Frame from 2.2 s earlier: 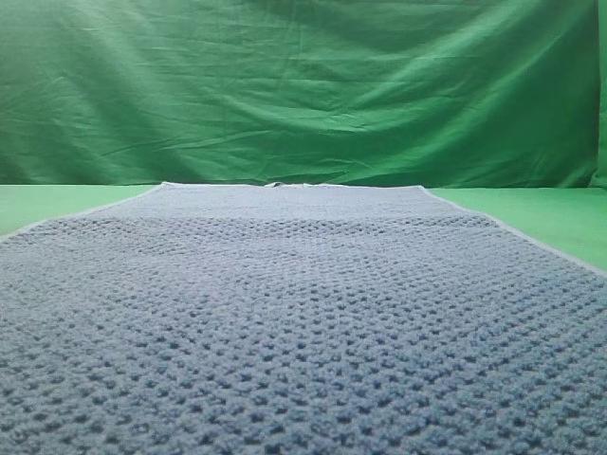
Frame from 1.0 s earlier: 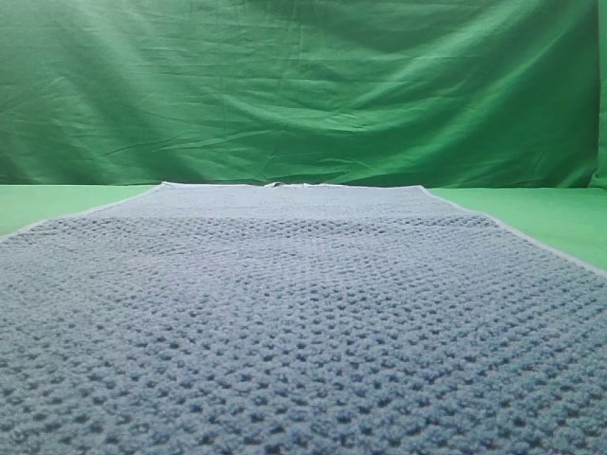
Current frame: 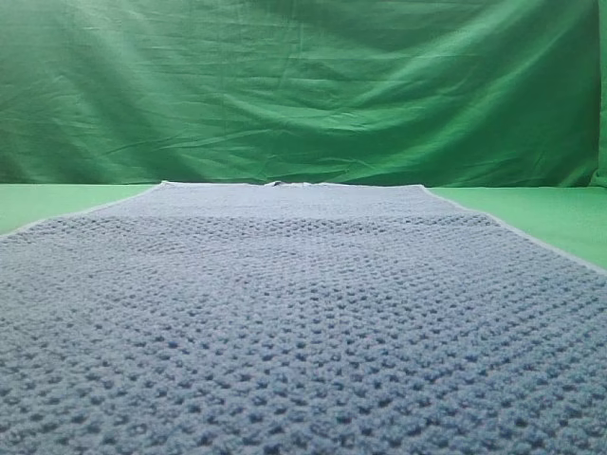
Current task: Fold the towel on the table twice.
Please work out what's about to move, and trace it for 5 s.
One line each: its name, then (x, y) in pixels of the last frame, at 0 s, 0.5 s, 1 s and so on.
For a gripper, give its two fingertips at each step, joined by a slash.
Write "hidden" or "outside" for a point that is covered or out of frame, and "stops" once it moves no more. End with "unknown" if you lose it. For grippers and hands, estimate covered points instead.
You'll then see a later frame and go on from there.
left gripper: outside outside outside outside outside (1, 132)/(32, 124) (2, 178)/(69, 172) (5, 205)/(86, 199) (8, 223)/(95, 215) (27, 226)/(93, 221) (54, 225)/(90, 223)
right gripper: outside outside outside outside outside outside (467, 195)/(573, 204) (463, 207)/(564, 212) (459, 223)/(552, 224) (451, 229)/(520, 226) (453, 220)/(490, 217)

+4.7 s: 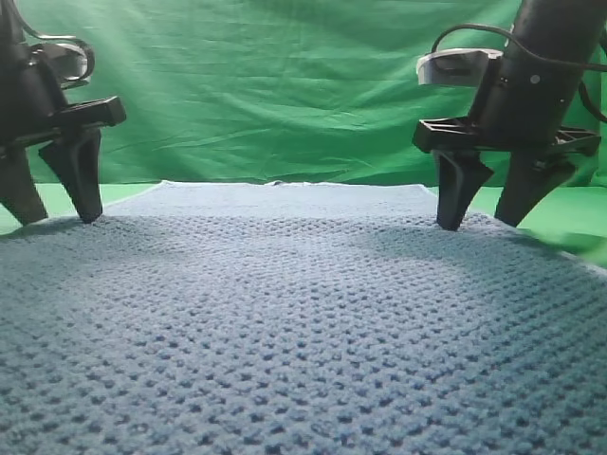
blue textured towel: (303, 322) (305, 321) (305, 305) (303, 214) (299, 93) (296, 69) (288, 81) (289, 85) (293, 86) (297, 88) (300, 93)
left gripper: (36, 224)/(91, 221) (65, 225)/(90, 224) (94, 168)/(103, 169) (110, 101)/(120, 103) outside outside outside outside outside outside outside
right gripper: (448, 229)/(506, 226) (456, 215)/(481, 212) (457, 165)/(466, 162) (453, 116)/(463, 113) outside outside outside outside outside outside outside

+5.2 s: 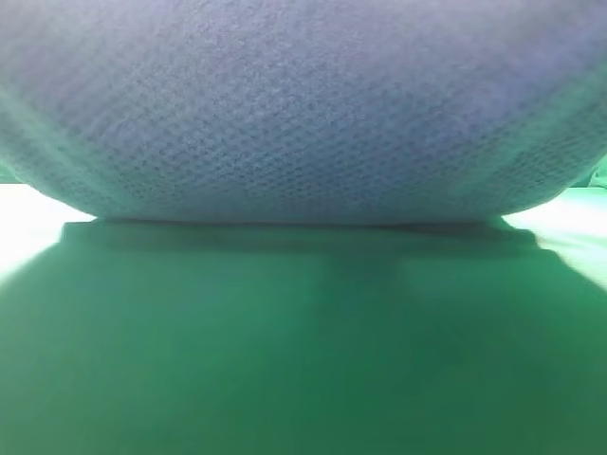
blue textured towel: (302, 95) (303, 107) (302, 131) (306, 164) (313, 199) (314, 221) stops
left gripper: outside outside outside outside (103, 143)/(111, 144) (99, 184)/(136, 178) (77, 121)/(149, 103) (88, 28)/(141, 5) outside outside outside
right gripper: outside outside outside outside (496, 120)/(504, 121) (468, 166)/(505, 165) (474, 100)/(546, 100) (513, 2)/(567, 9) outside outside outside

